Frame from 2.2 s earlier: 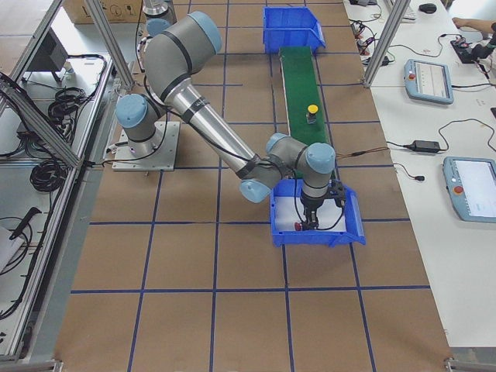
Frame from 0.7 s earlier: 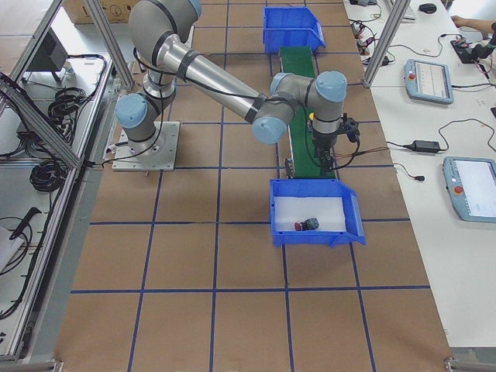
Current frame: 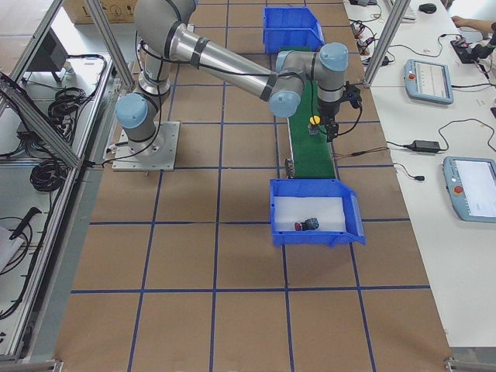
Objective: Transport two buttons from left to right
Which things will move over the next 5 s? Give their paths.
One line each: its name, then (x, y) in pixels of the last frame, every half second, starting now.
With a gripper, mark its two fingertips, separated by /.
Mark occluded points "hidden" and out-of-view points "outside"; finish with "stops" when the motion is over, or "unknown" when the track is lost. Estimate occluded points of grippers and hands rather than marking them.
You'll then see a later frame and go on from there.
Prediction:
yellow push button: (314, 125) (314, 128) (315, 130) (316, 133) (317, 134) (319, 136) (320, 160) (322, 184) (318, 201) (313, 207) (313, 207)
robot's right gripper: (323, 123)/(329, 139) (322, 116)/(327, 132) (320, 119)/(324, 134) (318, 122)/(322, 137) (316, 130)/(318, 140) (324, 131)/(326, 138) (332, 157)/(333, 165) (326, 186)/(328, 195) (317, 200)/(319, 210) (313, 203)/(315, 212) (313, 200)/(316, 215)

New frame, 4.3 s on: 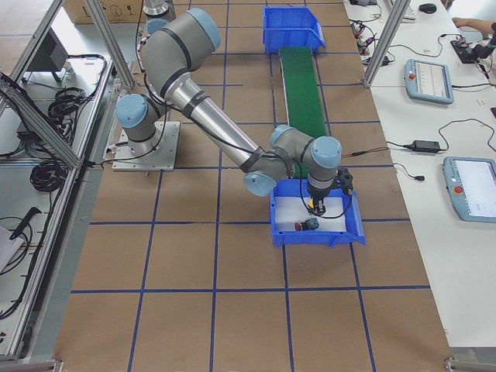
robot's right gripper: (314, 202)/(316, 212) (313, 202)/(315, 214) (314, 194)/(318, 216) (312, 179)/(317, 201) (289, 144)/(293, 167) (272, 128)/(274, 151) (276, 93)/(279, 113) (275, 58)/(274, 73) (271, 48)/(268, 62) (278, 46)/(276, 61) (278, 47)/(276, 62)

